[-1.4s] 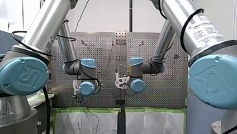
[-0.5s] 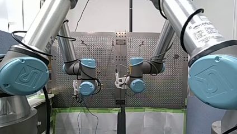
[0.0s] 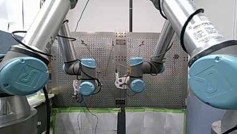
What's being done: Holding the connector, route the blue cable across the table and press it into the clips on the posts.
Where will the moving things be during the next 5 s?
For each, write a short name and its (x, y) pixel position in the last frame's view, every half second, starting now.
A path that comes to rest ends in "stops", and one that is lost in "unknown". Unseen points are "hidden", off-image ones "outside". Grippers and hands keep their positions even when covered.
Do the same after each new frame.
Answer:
robot's left gripper: (97, 81) (97, 81) (97, 81) (97, 81) (97, 81) (97, 81) (97, 81) (97, 81) (93, 81) (91, 83) (88, 81)
robot's right gripper: (127, 80) (127, 80) (127, 80) (127, 80) (127, 80) (127, 80) (127, 80) (126, 80) (126, 80) (127, 85) (122, 74)

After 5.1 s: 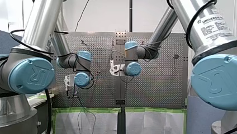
thin blue cable: (90, 112) (86, 106) (81, 99) (80, 96) (78, 93) (77, 91) (76, 88) (76, 86) (75, 84) (74, 82) (73, 83)
robot's left gripper: (88, 79) (85, 68) (82, 57) (80, 49) (78, 45) (75, 45) (77, 45) (77, 42) (75, 41) (75, 44) (74, 44)
robot's right gripper: (121, 71) (115, 58) (111, 58) (107, 53) (105, 52) (102, 52) (101, 46) (100, 42) (97, 41) (97, 33) (93, 37)

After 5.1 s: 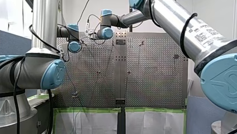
thin blue cable: (73, 83) (73, 83) (73, 84) (74, 84) (76, 85) (79, 85) (81, 84) (81, 83) stops
robot's left gripper: (74, 44) (73, 46) (74, 44) (75, 45) (75, 46) (74, 47) (75, 47) (76, 45) (81, 41) (86, 37) (88, 37)
robot's right gripper: (91, 36) (91, 36) (93, 40) (96, 40) (100, 41) (101, 42) (102, 43) (102, 42) (103, 41) stops

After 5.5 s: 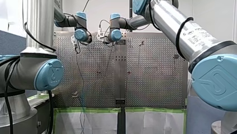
thin blue cable: (83, 83) (82, 86) (82, 86) (80, 89) (77, 93) (81, 95) (80, 97) stops
robot's left gripper: (90, 38) (91, 44) (91, 43) (88, 48) (88, 53) (87, 58) (86, 70) (89, 72) (90, 71) (91, 73) (92, 74)
robot's right gripper: (104, 41) (105, 41) (105, 41) (104, 46) (105, 55) (105, 63) (105, 66) (104, 68) (105, 73) (107, 72) (109, 71)

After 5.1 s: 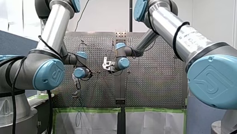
thin blue cable: (80, 98) (80, 97) (80, 97) (81, 97) (81, 96) (82, 95) (82, 94) (81, 94) stops
robot's left gripper: (91, 73) (91, 70) (89, 72) (90, 73) (91, 70) (95, 71) (100, 69) (103, 72) (105, 72) (107, 69) (107, 74)
robot's right gripper: (109, 71) (112, 71) (113, 71) (115, 72) (116, 72) (118, 72) stops

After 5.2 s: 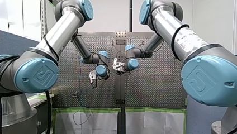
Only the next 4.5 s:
thin blue cable: (80, 92) (80, 91) (80, 90) (80, 87) (78, 84) (87, 70) (91, 68) stops
robot's left gripper: (106, 76) (106, 74) (104, 72) (105, 69) (108, 60) (107, 50) (105, 41) (106, 43) stops
robot's right gripper: (118, 72) (118, 71) (120, 65) (122, 62) (121, 55) (122, 43) (125, 42) stops

